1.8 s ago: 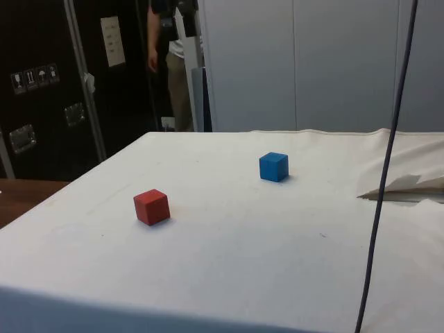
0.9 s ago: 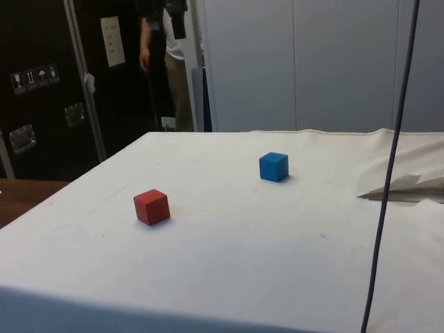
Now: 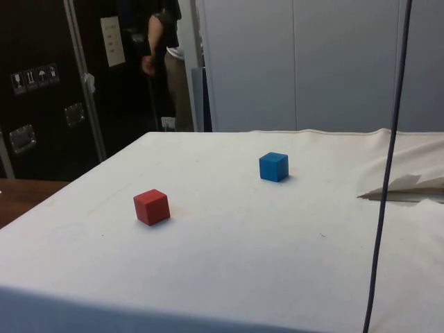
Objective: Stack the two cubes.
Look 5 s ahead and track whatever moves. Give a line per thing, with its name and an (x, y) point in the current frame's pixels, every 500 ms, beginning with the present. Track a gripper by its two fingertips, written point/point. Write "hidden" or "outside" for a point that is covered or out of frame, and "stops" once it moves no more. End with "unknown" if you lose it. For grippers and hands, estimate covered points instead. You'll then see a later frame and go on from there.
black two-finger gripper: (142, 55)/(172, 46) (130, 60)/(164, 50) (119, 69)/(156, 56) (113, 91)/(152, 76) (110, 116)/(150, 99) (110, 145)/(150, 127) (115, 165)/(154, 146) (122, 183)/(159, 163) (127, 194)/(163, 174) (129, 197)/(165, 175) (128, 203)/(164, 181)

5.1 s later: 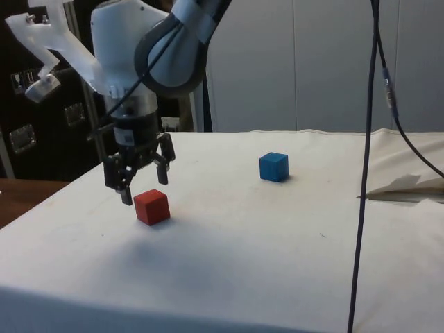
red cube: (152, 207) (152, 207) (152, 207) (155, 206) (159, 203) (158, 194) (158, 170) (167, 153) (186, 147) (200, 144) (214, 142)
black two-finger gripper: (128, 204)/(164, 183) (130, 208)/(166, 187) (134, 210)/(169, 190) (140, 211)/(169, 192) (144, 209)/(166, 191) (142, 200)/(165, 182) (142, 177)/(164, 159) (151, 161)/(173, 143) (170, 155)/(189, 137) (184, 151)/(203, 135) (198, 149)/(215, 133)

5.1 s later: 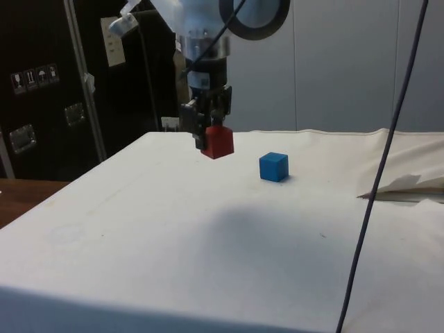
red cube: (216, 142) (231, 139) (246, 137) (261, 134) (269, 133) (272, 134) (276, 136) (276, 139) (275, 143) stops
black two-finger gripper: (201, 148)/(218, 133) (217, 146)/(232, 130) (232, 143)/(247, 128) (247, 141)/(261, 126) (256, 139)/(269, 126) (259, 140)/(272, 126) (262, 143)/(275, 129) (263, 144)/(275, 131) (261, 147)/(275, 133) (259, 147)/(277, 134) (255, 144)/(276, 130)

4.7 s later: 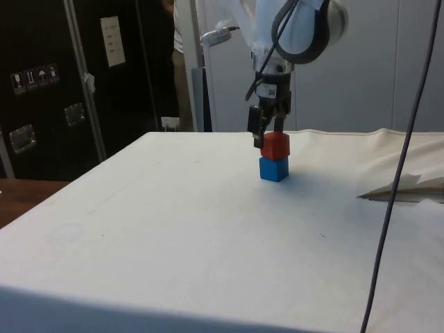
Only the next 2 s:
black two-finger gripper: (258, 147)/(278, 134) (253, 141)/(274, 127) (244, 132)/(264, 118) (232, 121)/(251, 108) (225, 114)/(243, 101)

